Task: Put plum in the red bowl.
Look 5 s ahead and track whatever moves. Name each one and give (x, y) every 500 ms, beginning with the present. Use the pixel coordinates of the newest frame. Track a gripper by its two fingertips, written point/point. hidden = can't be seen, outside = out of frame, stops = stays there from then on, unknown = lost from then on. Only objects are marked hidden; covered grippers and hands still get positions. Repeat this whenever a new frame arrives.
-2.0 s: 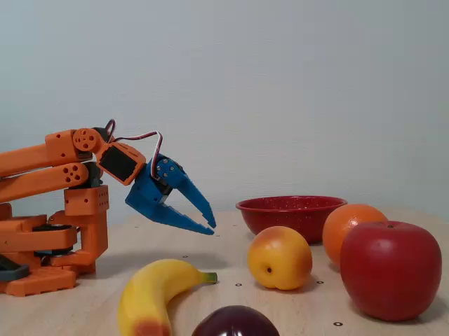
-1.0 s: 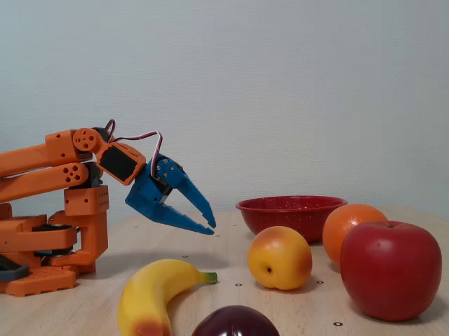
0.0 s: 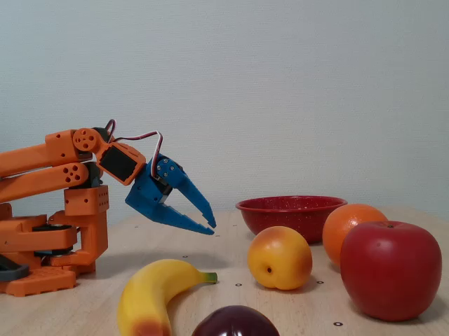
gripper: (204, 262)/(204, 262) (206, 261)/(206, 261) (187, 258)/(187, 258) (195, 220)/(195, 220) (197, 198)/(197, 198) (218, 176)/(219, 176) (231, 180)/(231, 180) (218, 199)/(218, 199) (174, 258)/(202, 253) (120, 273)/(235, 258) (125, 302)/(250, 287)

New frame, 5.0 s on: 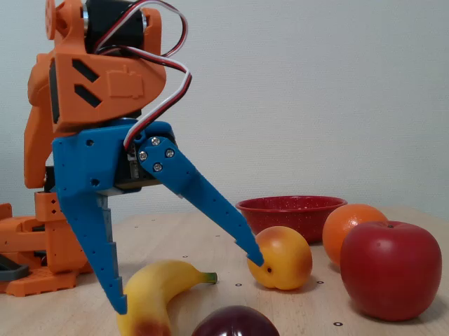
dark purple plum: (236, 335) (236, 335) (236, 335) (236, 335) (236, 335) (236, 335) (236, 335) (231, 335) (221, 335) (214, 333) (230, 287)
gripper: (125, 302)/(250, 287) (126, 318)/(251, 308) outside/(268, 333) outside outside outside outside outside outside outside (166, 317)/(253, 309)

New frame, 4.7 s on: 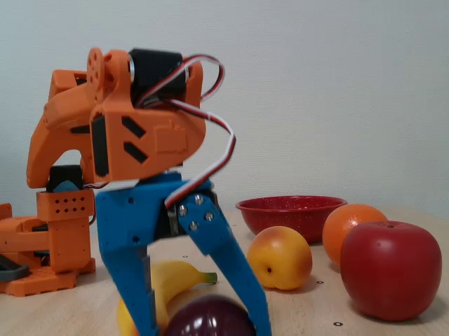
dark purple plum: (211, 333) (242, 256) (273, 181) (291, 124) (276, 122) (285, 146) (280, 140) (279, 158) (281, 177) (283, 196) (286, 214)
gripper: outside (204, 240)/(287, 221) (240, 195)/(316, 171) (264, 145)/(326, 119) (247, 144)/(301, 121) (265, 165)/(311, 142) (266, 155)/(300, 137) (266, 170)/(293, 155) (260, 209)/(286, 199) (263, 210)/(294, 197) (257, 213)/(286, 205)

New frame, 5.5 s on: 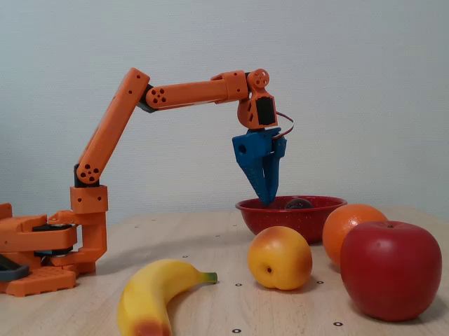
dark purple plum: (298, 213) (296, 213) (287, 213) stops
gripper: (265, 205)/(265, 205) (274, 179)/(274, 179) (259, 161)/(259, 161) (243, 192)/(243, 192) (222, 228)/(222, 228) (207, 237)/(207, 237) (199, 253)/(199, 253) (211, 249)/(211, 249) (218, 246)/(218, 246) (203, 262)/(203, 262) (203, 262)/(203, 262)

